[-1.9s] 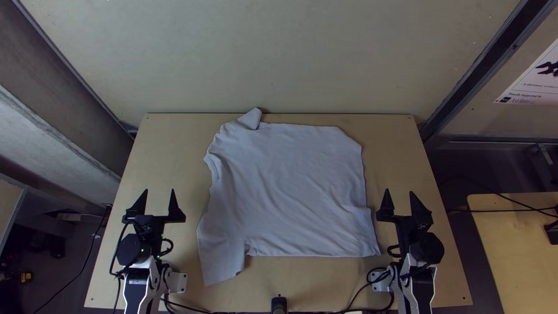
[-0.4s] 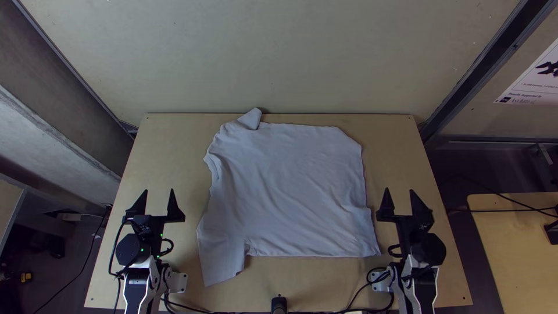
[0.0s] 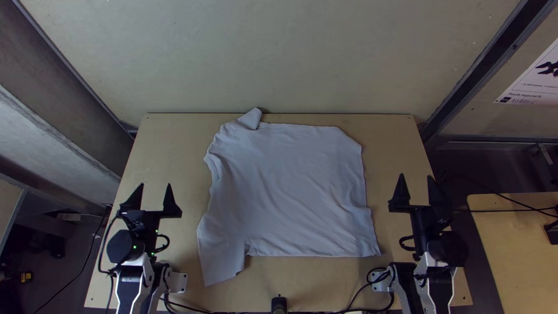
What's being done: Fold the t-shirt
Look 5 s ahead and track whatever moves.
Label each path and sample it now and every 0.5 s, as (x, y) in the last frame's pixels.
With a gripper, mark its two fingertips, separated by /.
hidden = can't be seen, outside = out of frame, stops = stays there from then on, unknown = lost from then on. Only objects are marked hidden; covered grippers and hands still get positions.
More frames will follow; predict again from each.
robot's left gripper: (144, 182)/(174, 183) (137, 135)/(168, 136) (160, 98)/(189, 100) (183, 91)/(208, 93) (205, 96)/(227, 98) (219, 110)/(238, 114) (229, 117)/(247, 122) (230, 118)/(248, 123) (228, 115)/(246, 121) (218, 112)/(236, 117) (217, 113)/(235, 118)
robot's right gripper: (399, 172)/(429, 174) (408, 140)/(439, 143) (396, 118)/(426, 121) (376, 102)/(403, 106) (364, 107)/(388, 112) (359, 114)/(380, 120) (358, 118)/(379, 124) (361, 117)/(381, 124) (355, 118)/(374, 125) (347, 130)/(366, 137) (334, 127)/(353, 132)

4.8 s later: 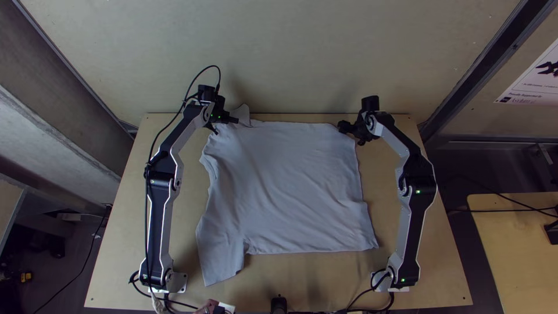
light grey t-shirt: (280, 192) (280, 192) (280, 191) (280, 189) (280, 191) (280, 194) (280, 199) (280, 203) stops
robot's left gripper: (217, 113)/(235, 118) (217, 113)/(235, 118) (217, 114)/(235, 119) (224, 108)/(224, 108) (219, 129)/(219, 129) (214, 132)/(214, 132) (212, 142)/(212, 142) (214, 161)/(214, 161) (203, 164)/(224, 166) (187, 161)/(211, 163) (176, 183)/(201, 185)
robot's right gripper: (339, 130)/(357, 136) (328, 127)/(347, 132) (326, 124)/(343, 129) (330, 120)/(348, 125) (333, 115)/(352, 121) (335, 124)/(354, 130) (337, 135)/(358, 139) (338, 151)/(359, 155) (347, 159)/(368, 164) (372, 150)/(396, 158) (376, 204)/(405, 210)

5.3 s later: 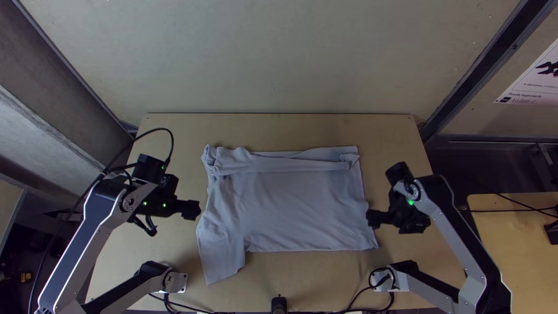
light grey t-shirt: (280, 204) (280, 204) (280, 204) (280, 204) (280, 204) (280, 204) (280, 203) (280, 197) (281, 191) (280, 185) (280, 180)
robot's left gripper: (175, 209)/(201, 212) (175, 219)/(201, 223) (175, 220)/(201, 224) (176, 240)/(202, 246) (183, 249)/(207, 257) (188, 251)/(211, 260) (193, 246)/(215, 254) (180, 239)/(204, 243) (179, 223)/(203, 227) (180, 198)/(204, 201) (193, 179)/(193, 179)
robot's right gripper: (371, 228)/(399, 231) (362, 244)/(389, 247) (358, 244)/(383, 246) (356, 238)/(380, 241) (355, 237)/(379, 239) (354, 235)/(378, 238) (354, 230)/(378, 233) (358, 225)/(381, 230) (360, 215)/(383, 220) (360, 201)/(384, 205) (357, 179)/(380, 184)

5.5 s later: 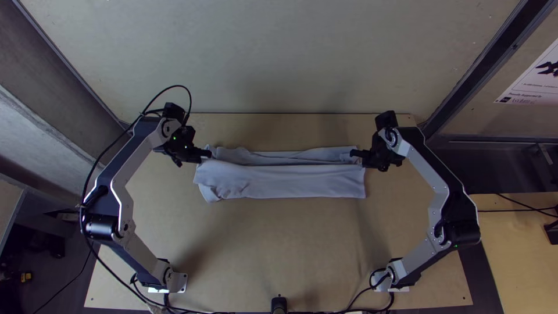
light grey t-shirt: (279, 174) (279, 171) (280, 171) (280, 171) (280, 171) (280, 171) (280, 171) (265, 171) (238, 171) (212, 172) (212, 172)
robot's left gripper: (198, 163)/(198, 163) (202, 151)/(202, 151) (196, 150)/(217, 152) (194, 151)/(214, 151) (191, 160)/(206, 151) (197, 172)/(207, 160) (211, 174)/(221, 164) (225, 173)/(242, 169) (206, 175)/(226, 172) (146, 166)/(170, 166) (141, 142)/(166, 154)
robot's right gripper: (353, 164)/(375, 168) (348, 150)/(370, 155) (346, 151)/(367, 156) (355, 140)/(377, 146) (370, 127)/(395, 135) (378, 128)/(403, 137) (380, 132)/(405, 141) (382, 138)/(407, 147) (380, 144)/(405, 153) stops

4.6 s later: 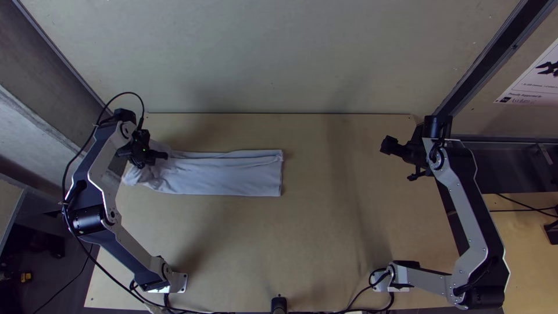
light grey t-shirt: (207, 172) (214, 172) (223, 172) (234, 173) (240, 173) stops
robot's left gripper: (138, 162)/(162, 164) (149, 140)/(173, 154) (184, 142)/(205, 159) (213, 151)/(232, 167) (255, 167)/(276, 175) (279, 173)/(301, 175) (237, 126)/(260, 129) (145, 83)/(176, 84) (101, 112)/(138, 112) (111, 153)/(147, 154) (131, 177)/(164, 178)
robot's right gripper: (382, 144)/(406, 154) (382, 144)/(406, 153) (387, 145)/(411, 155) (394, 146)/(418, 158) (397, 151)/(421, 163) (397, 152)/(420, 163) (409, 119)/(436, 128) (451, 65)/(490, 71) (461, 100)/(503, 105) (442, 155)/(483, 157) (421, 179)/(455, 181)

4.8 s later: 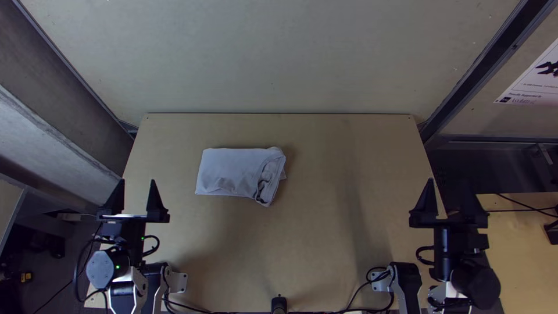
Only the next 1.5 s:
robot's left gripper: (125, 175)/(159, 176) (145, 181)/(174, 183) (154, 189)/(181, 191) (154, 190)/(181, 191)
robot's right gripper: (429, 176)/(466, 177) (399, 181)/(426, 183) (396, 187)/(419, 194) (396, 187)/(419, 195)

